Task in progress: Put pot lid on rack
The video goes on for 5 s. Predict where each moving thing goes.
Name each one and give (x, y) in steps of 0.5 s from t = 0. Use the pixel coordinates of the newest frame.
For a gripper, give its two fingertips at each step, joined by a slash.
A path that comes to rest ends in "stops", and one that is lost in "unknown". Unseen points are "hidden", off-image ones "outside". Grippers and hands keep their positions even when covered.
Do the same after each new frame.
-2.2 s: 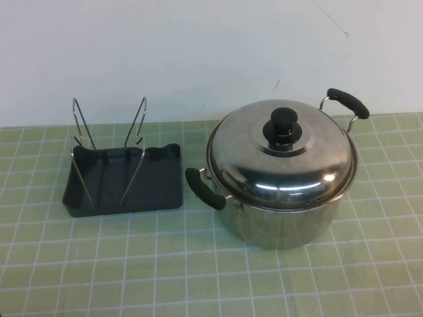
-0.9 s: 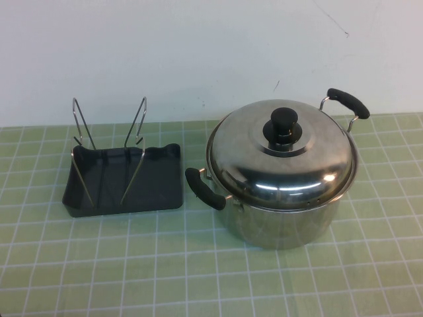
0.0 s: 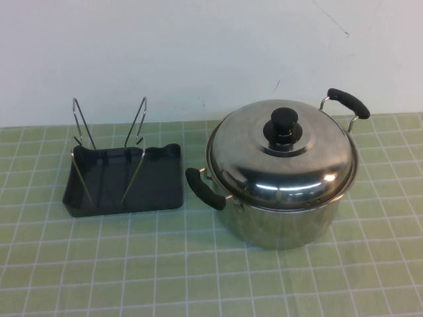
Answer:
steel pot lid with black knob: (282, 151) (282, 151) (282, 151) (282, 151) (281, 151) (281, 142) (256, 118) (132, 194) (92, 208) (59, 186) (33, 96)
robot's left gripper: outside outside outside outside outside outside (16, 203)/outside (61, 228)/(11, 211) (46, 228)/(31, 225) (24, 192)/(13, 192) (19, 79)/(31, 77)
robot's right gripper: outside outside outside (298, 98)/(299, 96) (257, 125)/(290, 96) (264, 122)/(282, 109) (269, 50)/(291, 26) (120, 166)/(138, 115) (81, 195)/(99, 145) (52, 194)/(82, 88) (239, 45)/(242, 38)

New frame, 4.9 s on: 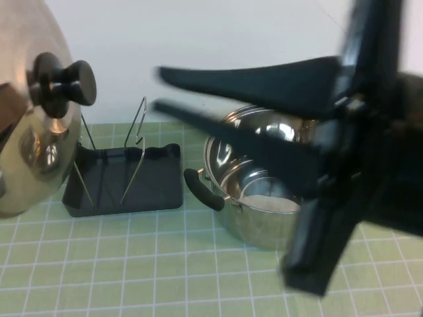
steel pot lid with black knob: (20, 96) (85, 96) (106, 119) (109, 128) stops
robot's left gripper: outside/(7, 87) (92, 81)/(102, 78) (121, 107)/(130, 104) (119, 115)/(148, 112) (56, 26)/(92, 34) outside outside outside outside outside outside
robot's right gripper: (166, 91)/(172, 67) outside outside outside outside outside outside outside stops

